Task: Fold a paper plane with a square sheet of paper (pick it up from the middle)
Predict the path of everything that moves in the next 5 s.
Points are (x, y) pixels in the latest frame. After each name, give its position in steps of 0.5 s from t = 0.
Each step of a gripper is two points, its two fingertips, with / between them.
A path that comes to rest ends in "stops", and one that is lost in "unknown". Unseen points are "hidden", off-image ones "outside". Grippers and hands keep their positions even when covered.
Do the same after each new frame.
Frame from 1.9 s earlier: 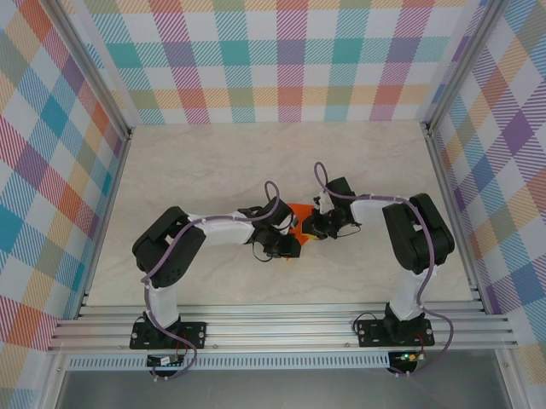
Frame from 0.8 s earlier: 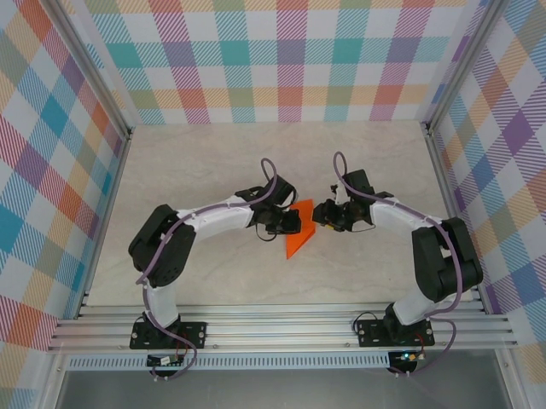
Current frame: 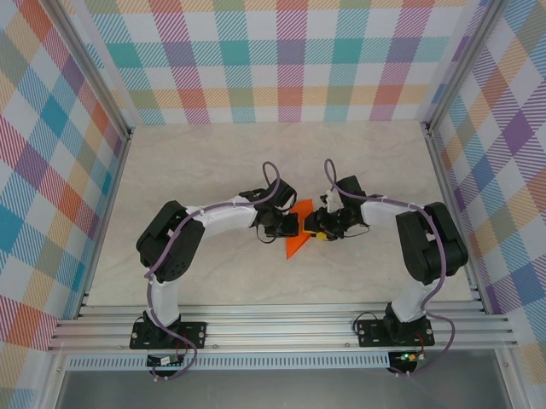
robot's left gripper: (293, 233)/(295, 233) (291, 234)/(295, 234) (284, 240)/(297, 243) (290, 242)/(303, 247) (289, 245)/(297, 248) (289, 245)/(295, 247) (288, 246)/(290, 247) (285, 247)/(285, 247) (287, 245)/(287, 245) (287, 244)/(289, 245) (283, 242)/(290, 244)
robot's right gripper: (303, 231)/(311, 235) (302, 231)/(306, 233) (304, 233)/(305, 234) (304, 232)/(305, 232) (303, 231)/(305, 232) (303, 231)/(305, 232) (303, 231)/(304, 232) (302, 229)/(306, 231) (297, 224)/(306, 228) (296, 224)/(302, 227) (298, 225)/(301, 226)

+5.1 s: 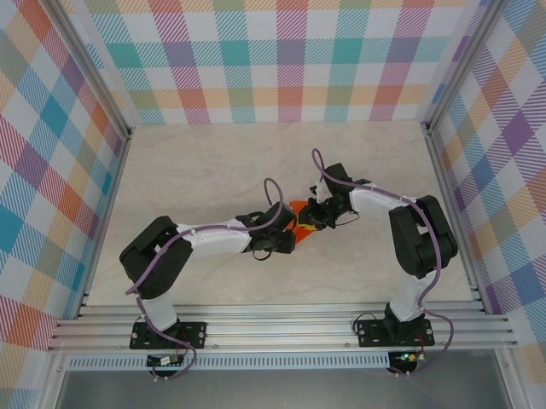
robot's left gripper: (284, 242)/(291, 243) (283, 243)/(288, 245) (286, 245)/(286, 245) (288, 245)/(288, 245) (288, 245)/(288, 245) (288, 244)/(288, 244) (287, 245)/(289, 244) (287, 245)/(287, 245) (286, 245)/(287, 245) (274, 241)/(281, 240) (289, 232)/(292, 232)

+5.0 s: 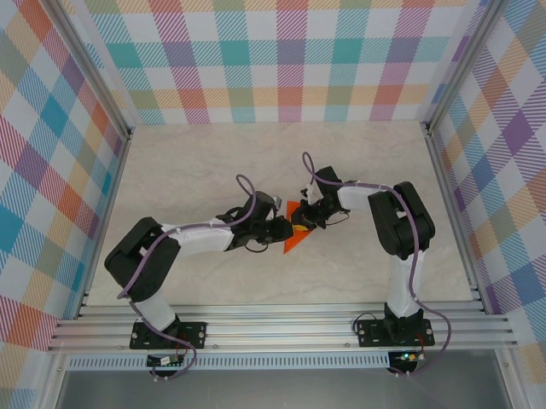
robot's left gripper: (289, 232)/(292, 231) (291, 241)/(294, 240) (286, 248)/(289, 247) (287, 253)/(290, 252) (278, 260)/(282, 259) (295, 241)/(298, 240) (292, 248)/(295, 247) (284, 258)/(288, 257) (289, 239)/(292, 238) (291, 243)/(293, 242) (291, 244)/(291, 244)
robot's right gripper: (290, 227)/(292, 228) (290, 227)/(292, 228) (291, 227)/(292, 228) (291, 227)/(293, 228) (291, 227)/(293, 228) (291, 227)/(293, 228) (291, 227)/(293, 228) (291, 227)/(293, 228) (291, 227)/(293, 228) (291, 227)/(293, 228) (297, 214)/(300, 215)

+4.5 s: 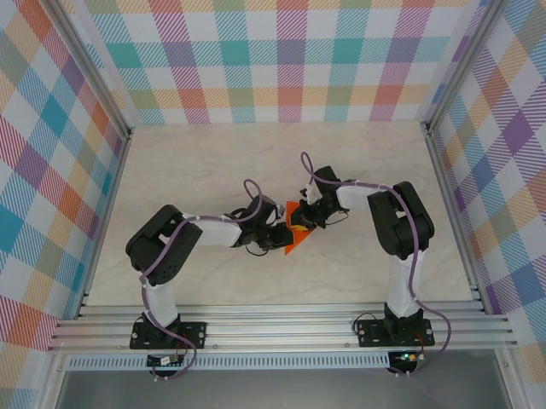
robot's left gripper: (291, 243)/(293, 242) (291, 244)/(291, 244) (291, 244)/(291, 244) (290, 244)/(291, 244) (291, 243)/(291, 243) (291, 243)/(291, 243) (292, 243)/(292, 243) (292, 242)/(292, 242) (291, 244)/(292, 244) (288, 253)/(291, 253) (280, 267)/(283, 267)
robot's right gripper: (291, 227)/(293, 228) (297, 214)/(300, 215) (291, 230)/(293, 231) (292, 225)/(294, 226) (296, 213)/(298, 214) (305, 196)/(307, 198) (314, 181)/(317, 183) (294, 219)/(297, 220) stops

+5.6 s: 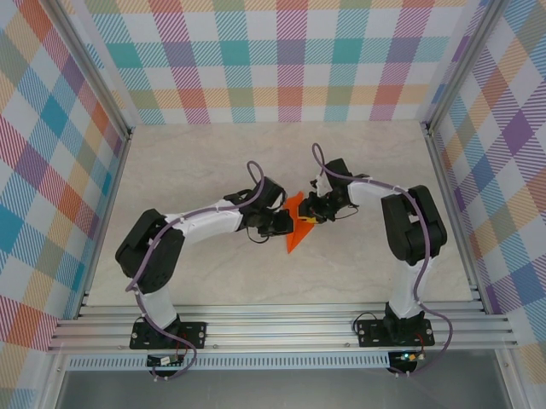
robot's right gripper: (298, 217)/(302, 219) (306, 215)/(313, 218) (309, 224)/(317, 227) (298, 214)/(301, 215) (296, 217)/(298, 218) (300, 201)/(303, 202) (295, 204)/(298, 206) (297, 214)/(303, 217) (306, 218)/(316, 223) stops

